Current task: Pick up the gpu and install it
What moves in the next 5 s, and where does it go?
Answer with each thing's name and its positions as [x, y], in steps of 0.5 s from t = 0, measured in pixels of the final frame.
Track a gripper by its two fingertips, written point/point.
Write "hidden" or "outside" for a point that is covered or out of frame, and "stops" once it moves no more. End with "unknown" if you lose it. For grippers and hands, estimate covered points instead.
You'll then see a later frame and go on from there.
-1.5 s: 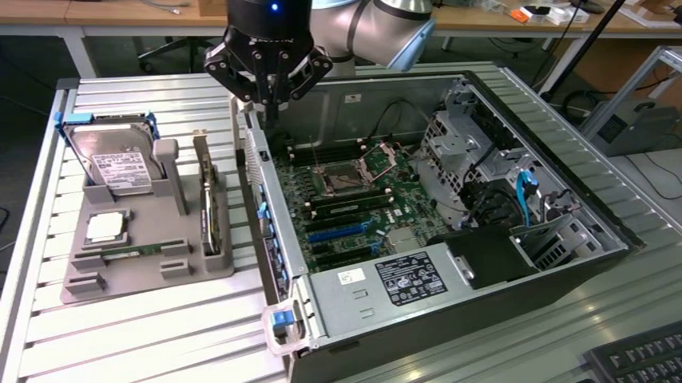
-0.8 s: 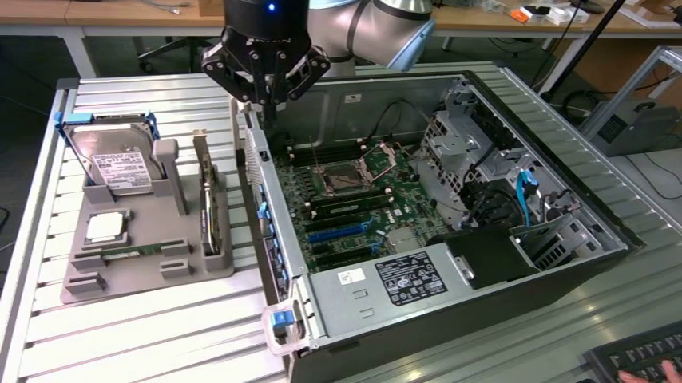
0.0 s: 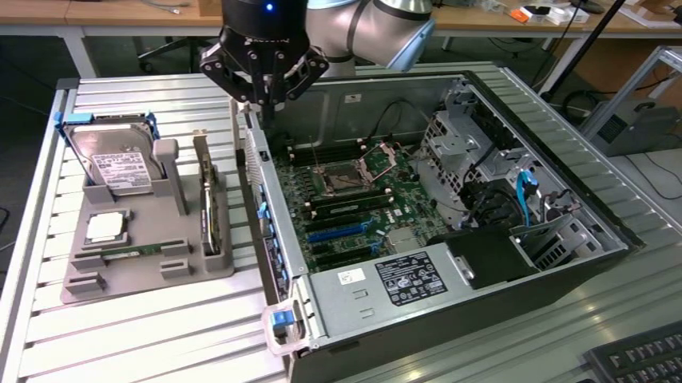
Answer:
black two-finger gripper: [264, 129]/[271, 129] [262, 129]/[268, 129] [259, 129]/[265, 129] [256, 130]/[263, 130] [254, 130]/[260, 130] [252, 131]/[258, 131] [249, 131]/[256, 131] [247, 131]/[253, 131] [245, 131]/[251, 131] stops

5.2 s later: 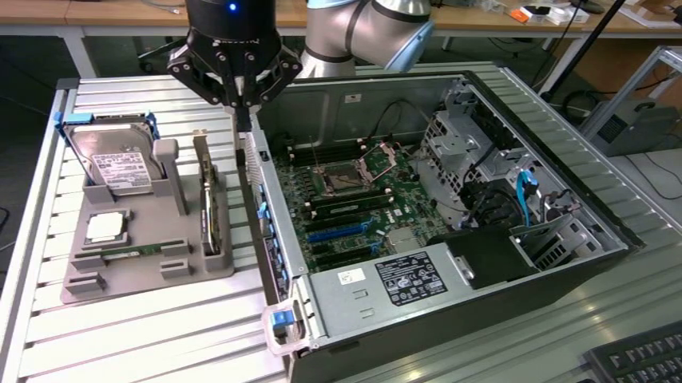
black two-finger gripper: [241, 132]/[248, 132] [233, 133]/[240, 133] [224, 134]/[232, 134] [216, 134]/[224, 134] [208, 135]/[215, 135] [206, 136]/[213, 136] [204, 136]/[211, 136] [200, 136]/[207, 136] [197, 137]/[204, 136] stops

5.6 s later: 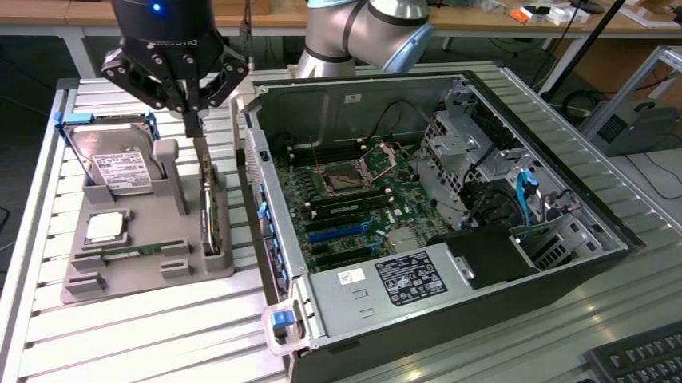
black two-finger gripper: [191, 137]/[198, 137] [187, 138]/[195, 137] [185, 138]/[193, 137] [183, 138]/[194, 137] [181, 138]/[194, 137] [179, 138]/[195, 137] [174, 139]/[197, 137] [168, 139]/[204, 136] stops

